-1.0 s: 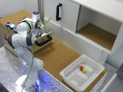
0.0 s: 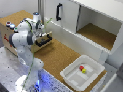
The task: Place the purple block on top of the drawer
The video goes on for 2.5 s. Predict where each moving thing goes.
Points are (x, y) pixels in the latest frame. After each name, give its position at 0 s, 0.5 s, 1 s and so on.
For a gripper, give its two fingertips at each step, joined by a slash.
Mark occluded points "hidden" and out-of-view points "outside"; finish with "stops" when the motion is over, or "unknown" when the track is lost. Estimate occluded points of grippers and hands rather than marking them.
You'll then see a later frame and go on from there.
gripper: (39, 34)/(37, 33) (38, 28)/(36, 27) (33, 21)/(31, 21) (30, 20)/(27, 21) (29, 21)/(27, 21) (29, 18)/(25, 20)

